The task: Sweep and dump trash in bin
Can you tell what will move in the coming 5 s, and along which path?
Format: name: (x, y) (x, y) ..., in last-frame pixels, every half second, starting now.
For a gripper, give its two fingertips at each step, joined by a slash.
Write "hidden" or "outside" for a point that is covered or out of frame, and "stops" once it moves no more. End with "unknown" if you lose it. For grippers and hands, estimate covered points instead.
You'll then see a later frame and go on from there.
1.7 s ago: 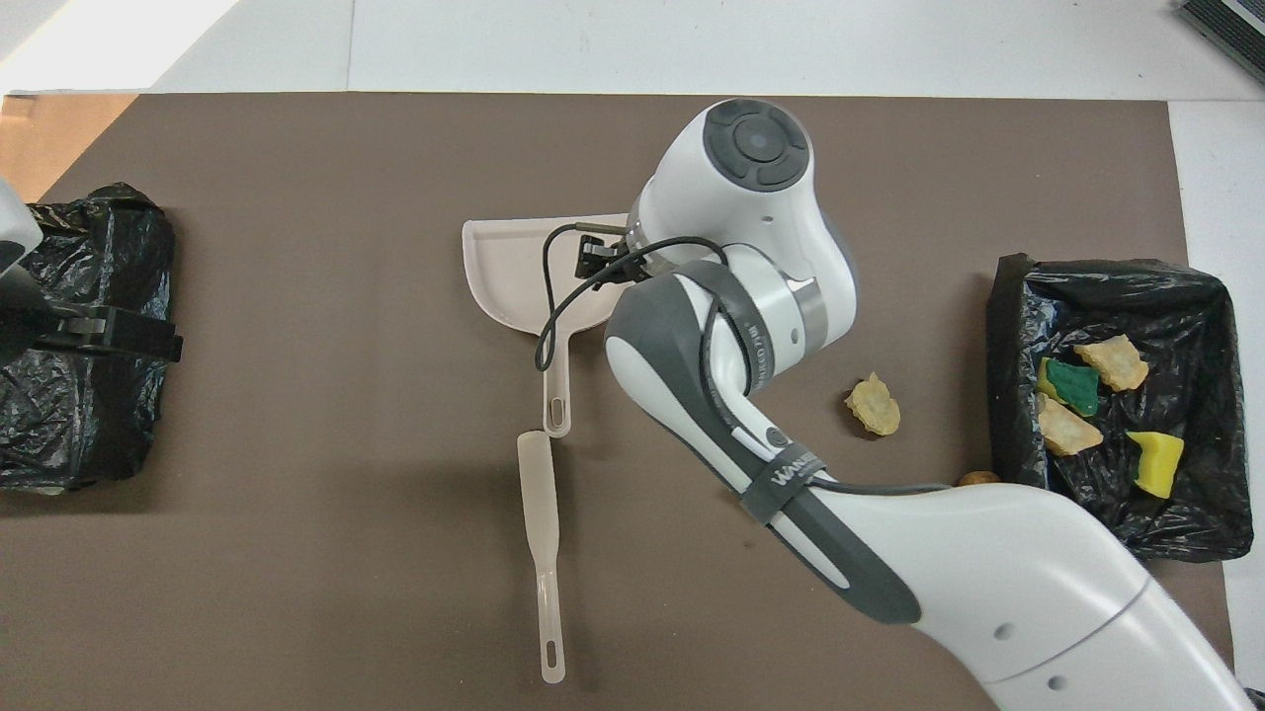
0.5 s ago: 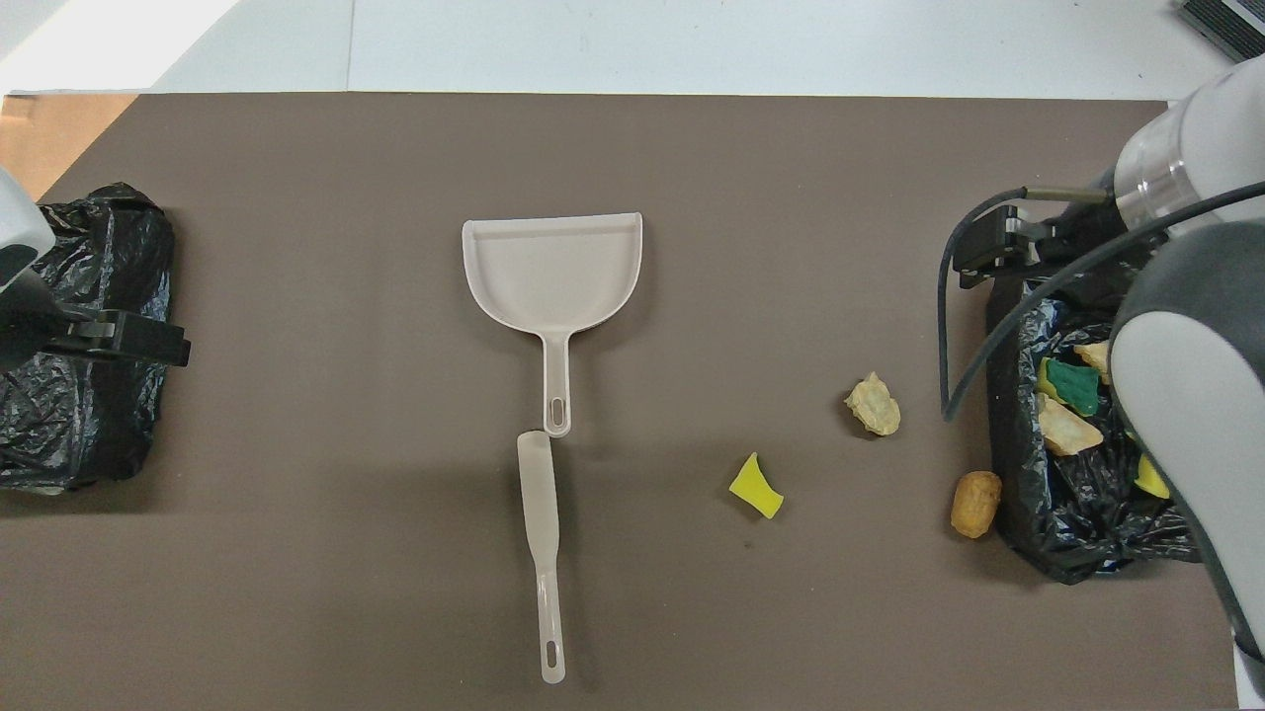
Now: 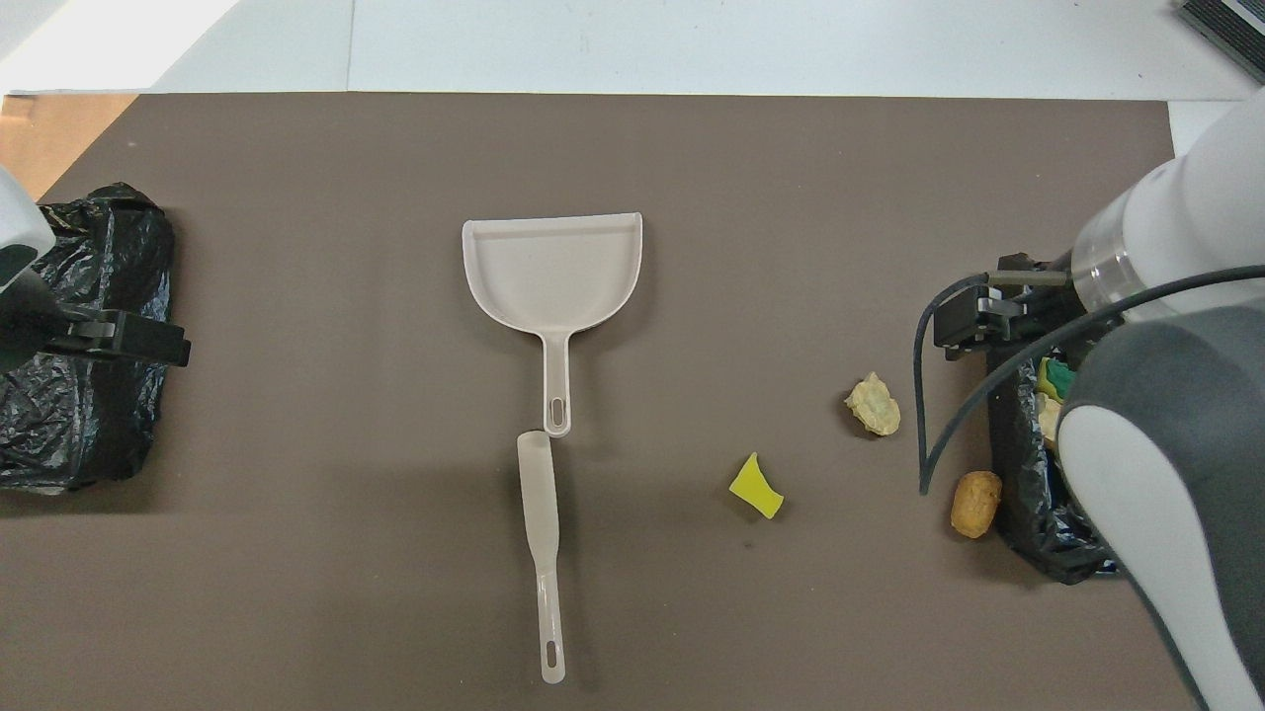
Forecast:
beige hand brush: (542, 549) (542, 549) (542, 549) (542, 549) (542, 549) (542, 549) (544, 549) (594, 553) (734, 549) (826, 532) hidden
robot's left gripper: (176, 350)/(69, 343) (176, 350)/(69, 343) (176, 350)/(70, 343) (177, 351)/(70, 343) (244, 346)/(147, 335) (400, 326)/(317, 310) (538, 328)/(460, 317) (588, 379)/(516, 372) (589, 387)/(525, 382) (565, 388)/(552, 387) (563, 387)/(545, 386)
robot's right gripper: (1065, 359)/(952, 350) (1051, 396)/(941, 389) (965, 405)/(861, 411) (727, 495)/(632, 494) (632, 545)/(546, 541) (596, 593)/(521, 595) (593, 597)/(530, 599) (600, 609)/(578, 609) (751, 612)/(726, 609) (847, 581)/(821, 578) (914, 609)/(888, 601)

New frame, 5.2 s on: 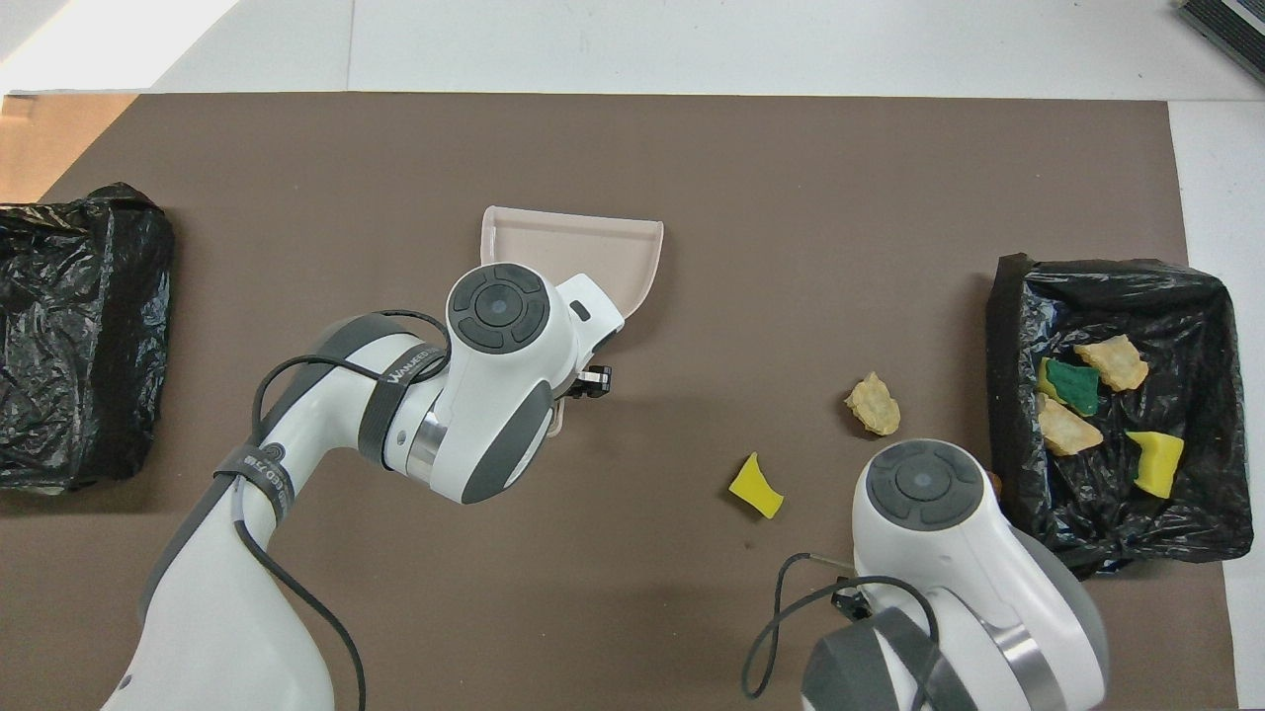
beige dustpan: (569, 284) (569, 286) (560, 285) (502, 233) (461, 241) (450, 303) (447, 372) (468, 409) (482, 430) stops
beige hand brush: hidden hidden hidden (943, 649) (936, 642) (950, 630) (969, 603) (937, 593) (909, 595) (933, 625) (984, 646)
robot's left gripper: (573, 387)/(533, 383) (571, 386)/(531, 382) (555, 385)/(531, 383) (479, 329)/(454, 325) (402, 338)/(376, 328) (345, 380)/(328, 360) (313, 415)/(306, 390) (351, 448)/(349, 421) stops
robot's right gripper: (917, 647)/(891, 638) outside/(895, 705) outside (964, 696)/(938, 690) (945, 697)/(919, 693) (966, 705)/(938, 699) (987, 662)/(960, 656) (972, 656)/(946, 651) (907, 650)/(882, 645) (948, 708)/(921, 702) outside

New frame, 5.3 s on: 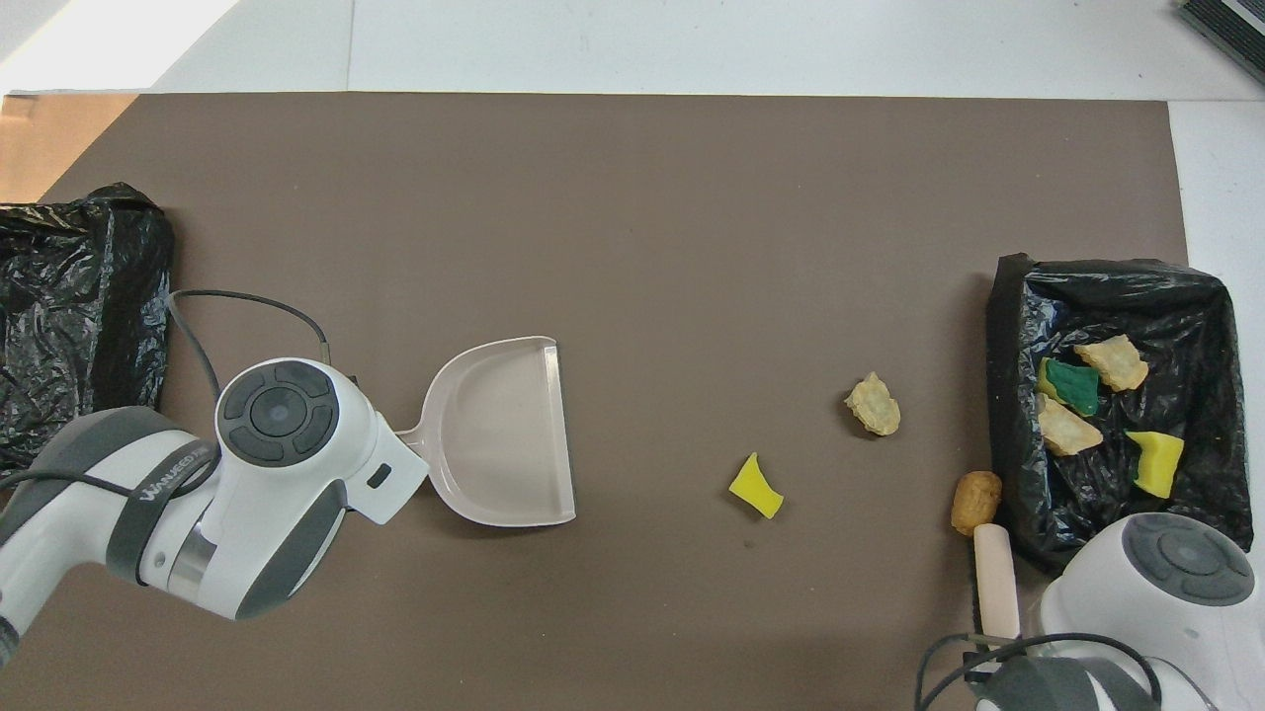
beige dustpan: (486, 436) (490, 436) (490, 436) (490, 436) (490, 436) (490, 436) (490, 436) (502, 435) (547, 448) (567, 460) (567, 462)
beige hand brush: (1006, 638) (939, 560) (966, 498) (1037, 473) (1009, 481) (904, 499) (796, 494) (814, 506) (853, 524) (758, 521) (655, 509)
yellow sponge piece: (755, 488) (755, 488) (755, 488) (755, 488) (755, 488) (755, 488) (733, 490) (731, 492) (731, 492) (695, 494) (610, 503)
brown oval nugget: (974, 504) (956, 465) (951, 462) (951, 462) (951, 462) (881, 480) (785, 487) (779, 490) (781, 490) (718, 473) (610, 442)
striped bread piece: (872, 405) (872, 405) (872, 405) (872, 405) (872, 405) (846, 403) (762, 396) (755, 395) (755, 395) (752, 393) (729, 383)
robot's left gripper: (357, 459)/(355, 433) (363, 461)/(361, 435) (363, 461)/(361, 435) (363, 461)/(361, 435) (363, 461)/(361, 435) (363, 461)/(360, 435) (364, 462)/(361, 436) (379, 465)/(374, 440) (428, 486)/(423, 461) (449, 502)/(443, 478) (449, 506)/(444, 481)
robot's right gripper: (1023, 708)/(997, 703) (958, 625)/(933, 625) (992, 557)/(965, 561) (1064, 531)/(1038, 535) (1033, 533)/(1009, 536) (910, 553)/(887, 551) (795, 555)/(773, 550) (829, 563)/(805, 558) (871, 577)/(848, 574) (754, 580)/(733, 576) (657, 566)/(636, 564)

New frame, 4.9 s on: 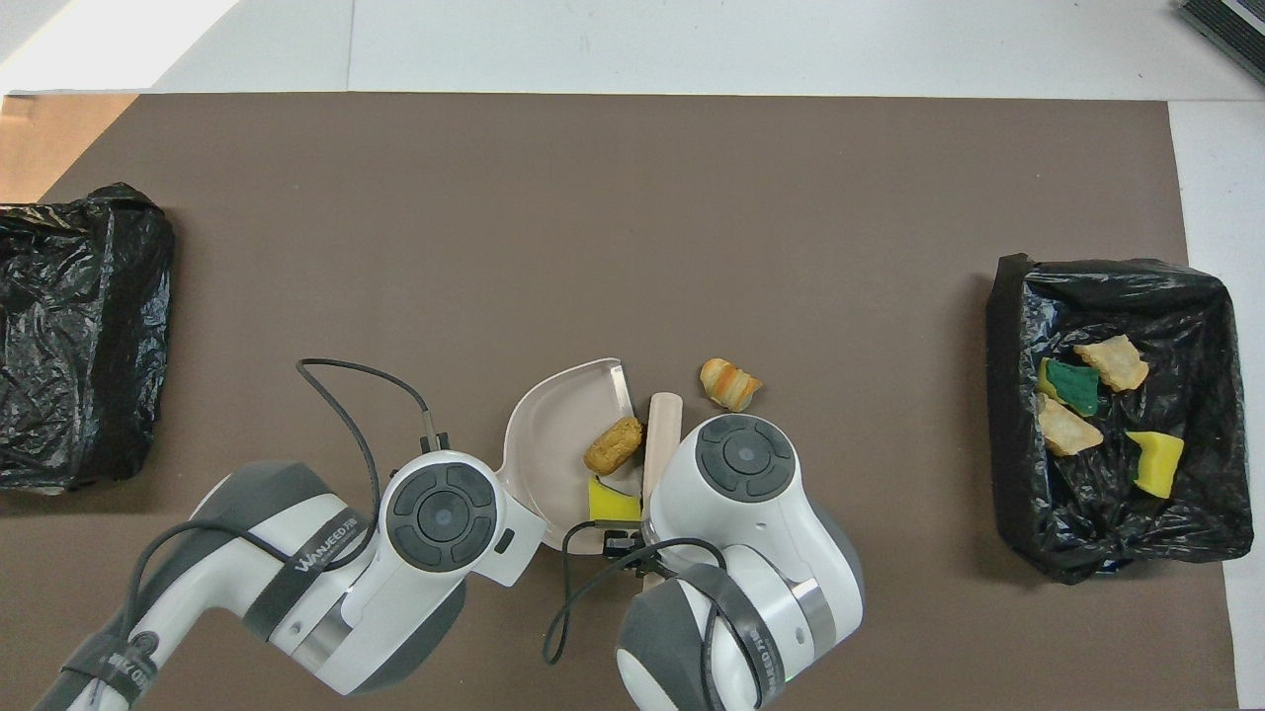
beige dustpan: (567, 462) (567, 458) (557, 429) (557, 417) (557, 414) (556, 413) (535, 398) (468, 349) (306, 310) (128, 326) (20, 349)
beige hand brush: (656, 510) (643, 500) (717, 453) (775, 413) (690, 424) (633, 428) (690, 410) (715, 486) (622, 545) (610, 587) (601, 612)
yellow sponge piece: (613, 504) (590, 502) (578, 472) (576, 462) (574, 460) (572, 459) (551, 445) (480, 401) (318, 368) (138, 379) hidden
brown oval nugget: (613, 444) (585, 424) (568, 390) (565, 379) (552, 374) (539, 375) (513, 362) (442, 310) (287, 267) (121, 277) hidden
striped bread piece: (729, 383) (729, 383) (729, 383) (729, 383) (630, 385) (584, 389) (559, 378) (494, 328) (340, 291) (167, 302) (32, 314)
robot's left gripper: (448, 507)/(443, 481) (452, 500)/(447, 475) (438, 463)/(432, 439) (438, 458)/(432, 435) (439, 459)/(433, 436) (440, 456)/(435, 432) (415, 442)/(410, 418) (321, 390)/(316, 363) (147, 341)/(145, 313) outside outside
robot's right gripper: (663, 569)/(642, 567) (656, 563)/(634, 564) (769, 467)/(748, 471) (854, 430)/(834, 434) (686, 480)/(667, 482) (632, 485)/(612, 484) (702, 476)/(679, 474) (719, 563)/(694, 563) (632, 617)/(607, 618) (627, 662)/(604, 663) (619, 687)/(597, 690)

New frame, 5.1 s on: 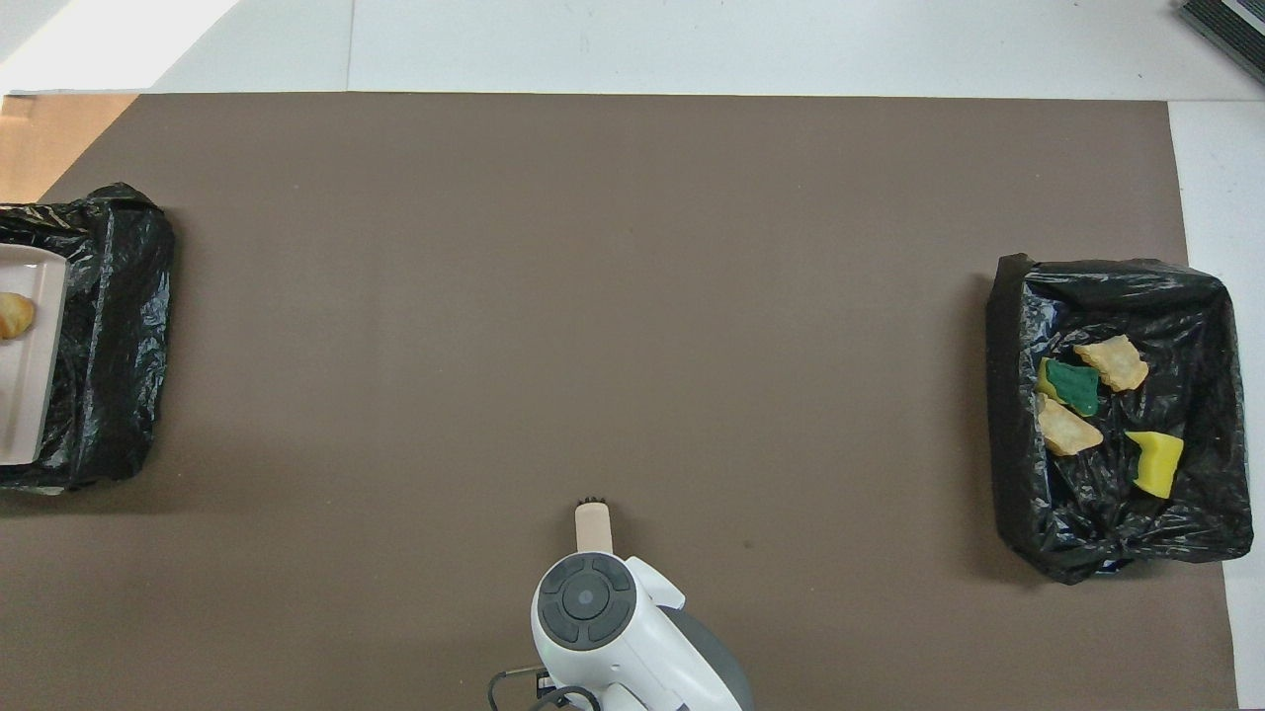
beige dustpan: (0, 354) hidden hidden hidden (98, 315) (238, 280) (378, 244) (488, 226) (602, 242) (616, 257) (615, 264)
beige hand brush: (599, 616) (605, 624) (607, 621) (611, 594) (619, 581) (624, 581) stops
striped bread piece: (6, 316) (6, 334) (24, 363) (24, 363) hidden hidden hidden (24, 363) stops
robot's left gripper: outside outside outside outside outside (110, 353)/(95, 327) (278, 349)/(256, 331) (432, 346)/(408, 334) (578, 360)/(554, 354) (622, 360)/(597, 359) (618, 348)/(554, 349)
robot's right gripper: (622, 692)/(600, 694) (626, 696)/(604, 698) (626, 689)/(605, 690) (626, 648)/(599, 648) (671, 618)/(627, 613) (805, 570)/(716, 547) (1012, 475)/(907, 460) (1080, 396)/(965, 386) (1086, 379)/(971, 370) (1100, 368)/(985, 363) (1120, 363)/(1005, 354)

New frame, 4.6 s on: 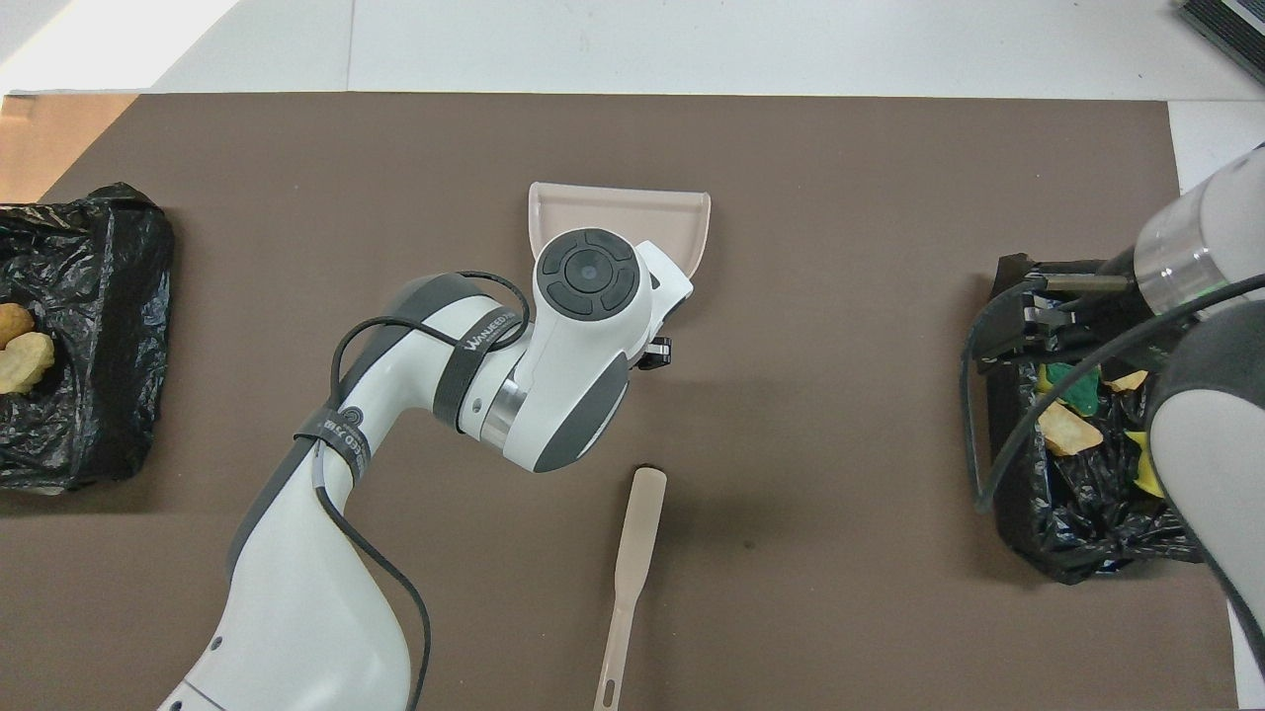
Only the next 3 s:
robot's left gripper: (622, 362)/(595, 360) (611, 341)/(540, 342) (479, 282)/(394, 282) (331, 256)/(241, 253) (222, 262)/(126, 251) (115, 329)/(7, 321) (129, 364)/(22, 353)
robot's right gripper: (1100, 367)/(985, 361) (1125, 363)/(1009, 353) (1139, 361)/(1023, 349) (1149, 380)/(1031, 367) (1154, 384)/(1035, 371) (1170, 379)/(1052, 363) (1175, 379)/(1057, 363)

